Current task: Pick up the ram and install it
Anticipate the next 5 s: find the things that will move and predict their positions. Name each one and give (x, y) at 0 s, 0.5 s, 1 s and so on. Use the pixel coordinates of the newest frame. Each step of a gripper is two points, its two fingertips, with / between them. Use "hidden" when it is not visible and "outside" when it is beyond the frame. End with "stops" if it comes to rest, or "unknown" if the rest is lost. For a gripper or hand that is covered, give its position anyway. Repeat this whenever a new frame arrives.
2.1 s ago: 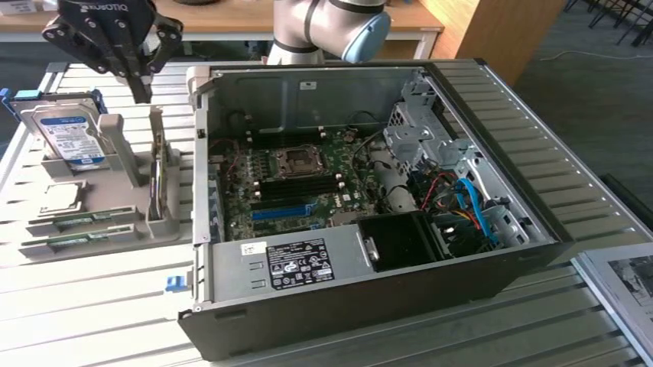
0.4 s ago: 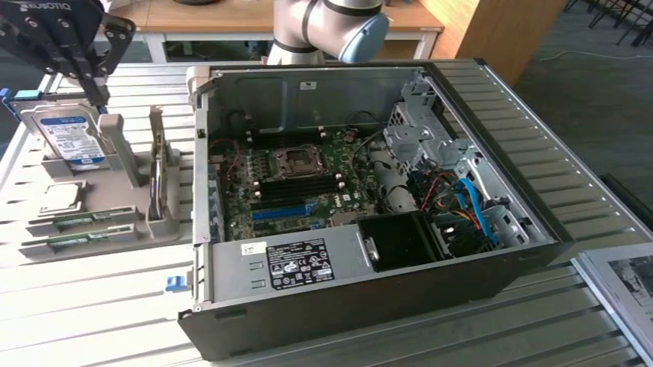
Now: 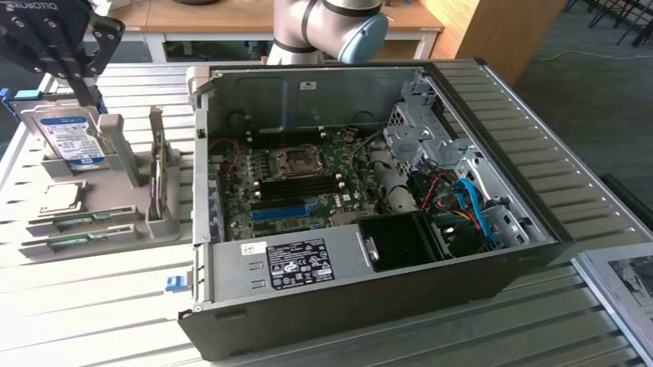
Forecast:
black two-finger gripper: (85, 105)/(92, 105) (74, 106)/(82, 106) (62, 106)/(71, 106) (51, 107)/(59, 106) (41, 107)/(50, 107) (32, 108)/(41, 107) (28, 108)/(36, 107) (25, 108)/(32, 108) (22, 108)/(29, 108) stops

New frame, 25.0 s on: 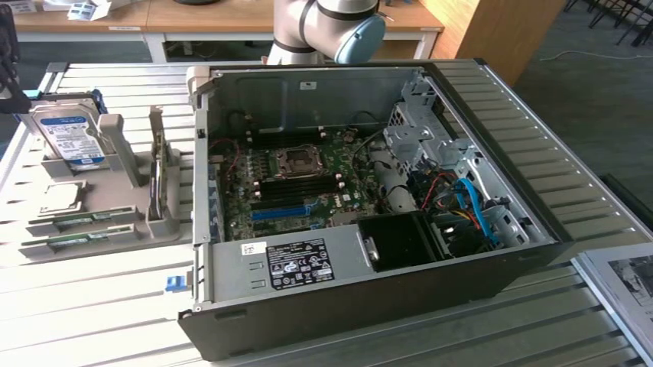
black two-finger gripper: (16, 112)/(20, 107) (16, 112)/(20, 107) (16, 113)/(21, 107) (15, 115)/(22, 106) (14, 118)/(24, 105) (15, 120)/(25, 107) (17, 123)/(27, 110) (20, 127)/(29, 114) (22, 131)/(32, 118) (25, 136)/(34, 122) (28, 139)/(36, 125)

